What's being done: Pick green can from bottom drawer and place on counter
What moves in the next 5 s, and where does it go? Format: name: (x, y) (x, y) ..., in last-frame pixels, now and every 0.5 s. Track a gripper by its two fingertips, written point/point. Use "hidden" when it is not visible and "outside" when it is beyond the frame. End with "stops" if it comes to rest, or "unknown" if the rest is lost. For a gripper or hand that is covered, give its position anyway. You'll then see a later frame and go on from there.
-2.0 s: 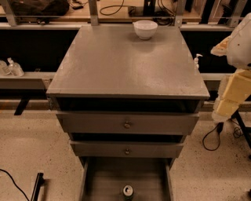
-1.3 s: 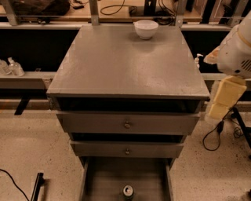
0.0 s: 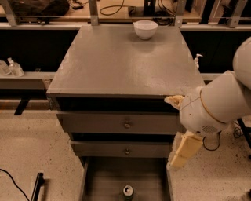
robot gripper: (165, 100)/(170, 168) (165, 113)/(164, 171) (162, 116)/(150, 168) (159, 119)/(146, 171) (146, 133)/(137, 185) (136, 154)/(132, 199) (136, 153)/(131, 199) (141, 159)/(136, 199) (140, 161)/(135, 199) (139, 164)/(133, 199) (136, 168)/(130, 199)

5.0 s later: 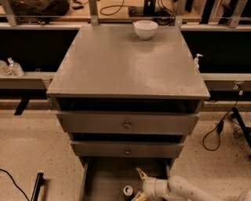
green can: (128, 194) (128, 194) (128, 194) (128, 193) (127, 190) (131, 186) (135, 183) (142, 176) (146, 169) (149, 171) (160, 170)
robot gripper: (136, 168)/(130, 199) (134, 172)/(130, 199) (129, 177)/(129, 199) (127, 182)/(126, 199) (127, 180)/(124, 195) (130, 177)/(128, 192) (134, 173)/(132, 190) (141, 166)/(140, 184) (145, 159)/(144, 178) (146, 161)/(147, 180) (158, 160)/(160, 182)

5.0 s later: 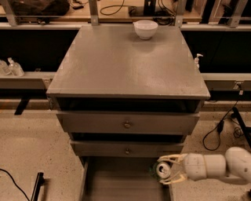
green can: (160, 170) (178, 156) (191, 133) (196, 125) (193, 120) (185, 105) (174, 93) (172, 86) (171, 80) (173, 77) (173, 72)
robot gripper: (158, 160)/(160, 182) (175, 144)/(183, 169) (188, 120)/(195, 145) (192, 113)/(199, 138) (189, 107)/(195, 132) (180, 90)/(187, 115) (176, 75)/(184, 100) (174, 68)/(181, 93) (173, 61)/(179, 86) (175, 58)/(181, 80) (174, 53)/(179, 73)

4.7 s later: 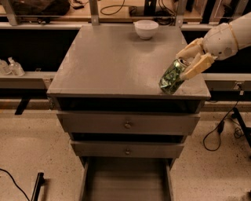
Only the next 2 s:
green can: (174, 76) (172, 70) (170, 64) (168, 63) (165, 58)
robot gripper: (176, 57)/(181, 77) (173, 51)/(177, 71) (169, 46)/(173, 64) (166, 45)/(170, 63) (163, 41)/(166, 58)

